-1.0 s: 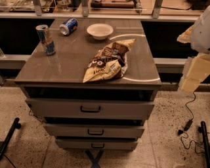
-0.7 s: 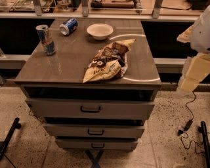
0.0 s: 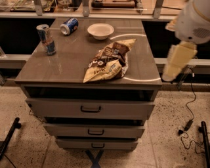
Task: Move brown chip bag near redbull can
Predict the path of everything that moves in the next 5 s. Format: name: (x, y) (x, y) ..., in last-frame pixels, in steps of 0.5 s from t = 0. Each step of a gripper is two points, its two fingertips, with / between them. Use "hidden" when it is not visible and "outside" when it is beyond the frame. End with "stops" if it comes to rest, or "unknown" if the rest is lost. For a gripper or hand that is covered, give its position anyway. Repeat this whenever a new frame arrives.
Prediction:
brown chip bag: (109, 61) (109, 61) (109, 61) (108, 61) (105, 59) (108, 51) (111, 43) (111, 34) (107, 21) (95, 23) (84, 25)
robot gripper: (167, 79)/(166, 28) (145, 62)/(146, 16) (131, 59)/(131, 17) (122, 59)/(122, 24) (118, 61)/(116, 35) (120, 51)/(119, 32) (123, 42)/(122, 29) (124, 31)/(123, 23) (122, 20)/(122, 12) (111, 21)/(111, 14) (100, 23)/(99, 16)

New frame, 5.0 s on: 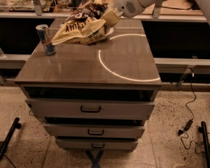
brown chip bag: (84, 25) (77, 29) (71, 34) (66, 38) (64, 42) (62, 45) (62, 49) (61, 54) (63, 60) stops
robot gripper: (100, 23)/(99, 16) (92, 27)/(92, 20) (84, 31)/(84, 25) (78, 34)/(78, 29) (75, 38)/(76, 32) (72, 42)/(73, 36) (71, 44)/(72, 38) (70, 50)/(73, 32) (70, 58)/(80, 22) (67, 53)/(78, 16) (74, 47)/(84, 9)

